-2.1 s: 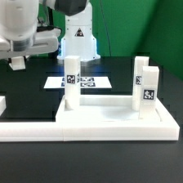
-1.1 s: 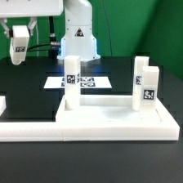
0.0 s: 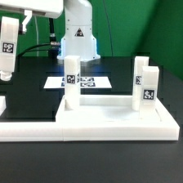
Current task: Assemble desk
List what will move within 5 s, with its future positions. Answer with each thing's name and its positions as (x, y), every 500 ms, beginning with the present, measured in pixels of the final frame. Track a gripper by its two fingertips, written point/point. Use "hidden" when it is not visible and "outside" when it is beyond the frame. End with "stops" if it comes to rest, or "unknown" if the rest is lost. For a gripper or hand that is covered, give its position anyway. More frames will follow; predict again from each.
white desk leg: (9, 48) (18, 53) (27, 55) (42, 59) (55, 63) (69, 66) (70, 70) (65, 71) (62, 71) (65, 79) (67, 83)
gripper: (2, 32)/(18, 34) (15, 38)/(31, 39) (24, 36)/(40, 37) (31, 44)/(46, 44) (47, 45)/(62, 45) (64, 51)/(80, 51) (64, 53)/(80, 53) (58, 57)/(74, 57) (54, 53)/(69, 53) (61, 66)/(76, 67) (61, 67)/(76, 68)

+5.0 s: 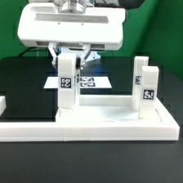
white desk leg: (67, 83) (70, 79) (68, 82) (66, 85) (67, 88) (68, 90) (68, 90) (68, 90) (68, 90) (67, 90) (65, 90)
gripper: (61, 67)/(76, 68) (63, 64)/(78, 64) (61, 67)/(76, 67) (59, 71)/(74, 71) (60, 74)/(75, 75) (51, 74)/(84, 75) (51, 74)/(84, 75) (53, 69)/(85, 65) (55, 79)/(86, 76) (63, 79)/(76, 78) (64, 80)/(71, 81)

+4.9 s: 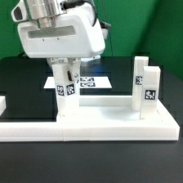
white desk leg: (65, 90) (68, 91) (70, 91) (70, 91) (70, 91) (71, 92) (71, 92) (71, 92) (71, 92) stops
gripper: (63, 79)/(72, 80) (72, 80)/(71, 83) (72, 80)/(71, 83) (63, 80)/(81, 82) (53, 78)/(86, 77) (64, 77)/(78, 78) (69, 78)/(73, 81) (69, 78)/(72, 81) (60, 76)/(86, 81) (60, 81)/(94, 82) (64, 80)/(79, 82)

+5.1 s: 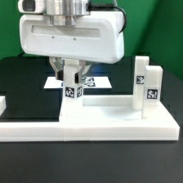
gripper: (64, 80)/(78, 82) (65, 80)/(70, 84) (66, 81)/(63, 84) (68, 80)/(76, 85) (64, 81)/(84, 84) (57, 81)/(88, 81) (63, 81)/(75, 82) (67, 80)/(67, 83) (67, 80)/(62, 83) (70, 80)/(61, 84) (75, 49)/(62, 50)

